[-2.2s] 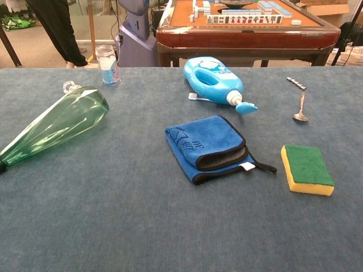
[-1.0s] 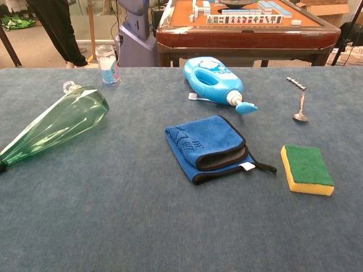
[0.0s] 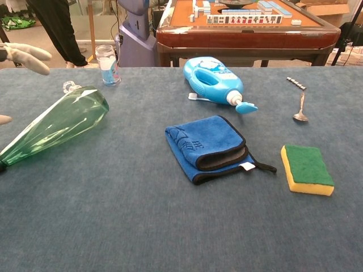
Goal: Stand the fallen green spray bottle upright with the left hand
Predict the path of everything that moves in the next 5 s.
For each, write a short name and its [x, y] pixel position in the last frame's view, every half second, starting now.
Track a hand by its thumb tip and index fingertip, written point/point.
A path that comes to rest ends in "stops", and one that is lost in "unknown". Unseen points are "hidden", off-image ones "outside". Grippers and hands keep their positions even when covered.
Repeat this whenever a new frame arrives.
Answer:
green spray bottle: [54, 126] [54, 126] [54, 126] [50, 127] [40, 145] [22, 148] [22, 149] [22, 149] [22, 149] [24, 148] [34, 141]
left robot hand: [11, 120]/[48, 73] [77, 113]/[106, 89] [105, 118]/[118, 103] [98, 111]/[101, 101] [70, 101]/[68, 95] [32, 100]/[34, 89] [23, 109]/[58, 78] [16, 133]/[70, 96] [7, 149]/[67, 123] [6, 158]/[65, 135] [28, 157]/[79, 132]

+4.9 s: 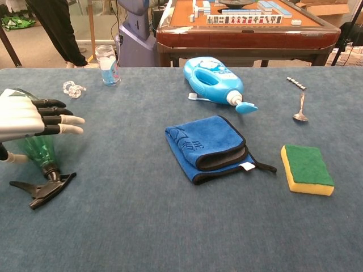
green spray bottle: [33, 142] [37, 138] [31, 139] [32, 132] [48, 108] [79, 82] [93, 74] [89, 80] [81, 80] stops
left robot hand: [27, 159]/[82, 131] [32, 150]/[67, 133] [24, 150]/[53, 136] [28, 147]/[55, 131] [49, 114]/[67, 91] [72, 72]/[73, 42] [83, 57]/[78, 31] [82, 72]/[80, 44] [73, 74]/[83, 44] [54, 79]/[60, 43] [5, 83]/[15, 42]

